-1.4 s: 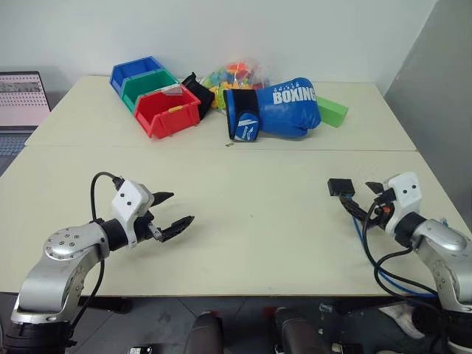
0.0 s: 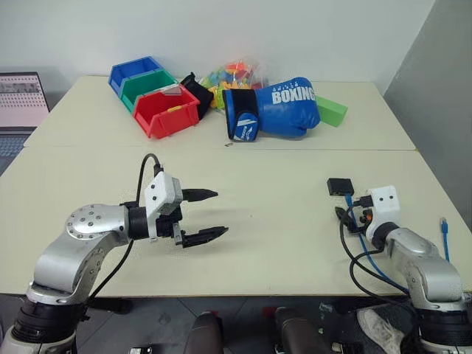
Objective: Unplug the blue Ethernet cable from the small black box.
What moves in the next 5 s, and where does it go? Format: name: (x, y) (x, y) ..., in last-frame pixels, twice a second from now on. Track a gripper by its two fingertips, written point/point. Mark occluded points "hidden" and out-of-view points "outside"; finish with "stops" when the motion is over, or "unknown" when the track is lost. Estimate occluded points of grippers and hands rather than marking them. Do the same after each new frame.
small black box: (341, 187) (334, 188) (287, 184) (245, 195) (233, 194) (230, 196) (231, 204) (231, 208) stops
blue Ethernet cable: (404, 286) (404, 284) (388, 255) (355, 229) (342, 223) (340, 223) (341, 227) stops
left gripper: (218, 194)/(229, 229) (227, 190)/(237, 225) (225, 196)/(235, 226) (231, 188)/(239, 209) (236, 188)/(242, 205) (236, 194)/(240, 204) (236, 202)/(239, 211) (236, 207)/(238, 216) (237, 208)/(239, 218) stops
right gripper: (360, 204)/(336, 207) (350, 200)/(342, 202) (304, 184)/(302, 188) (262, 180)/(263, 188) (250, 178)/(251, 187) (248, 180)/(249, 192) (250, 186)/(253, 213) (253, 180)/(250, 213) (252, 188)/(247, 212) (252, 194)/(247, 209) (252, 200)/(247, 210)

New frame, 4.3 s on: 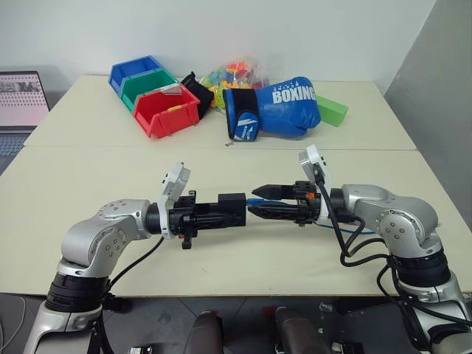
small black box: (232, 210) (231, 211) (231, 213) (231, 216) (232, 219) (232, 219) (228, 219) (212, 208) (192, 182) (169, 162) (167, 171)
left gripper: (237, 209)/(239, 219) (237, 210)/(238, 220) (237, 211)/(238, 222) (237, 214)/(239, 226) (238, 216)/(239, 228) (238, 217)/(239, 229) (234, 216)/(236, 228) (217, 205)/(221, 215) (195, 179)/(201, 187) (165, 160)/(177, 166) (159, 180)/(178, 187)
right gripper: (251, 192)/(247, 209) (252, 198)/(247, 210) (252, 201)/(247, 211) (249, 202)/(247, 213) (248, 204)/(246, 214) (248, 206)/(247, 214) (253, 207)/(251, 213) (273, 188)/(271, 191) (278, 156)/(269, 167) (260, 157)/(246, 180) (260, 169)/(247, 192)

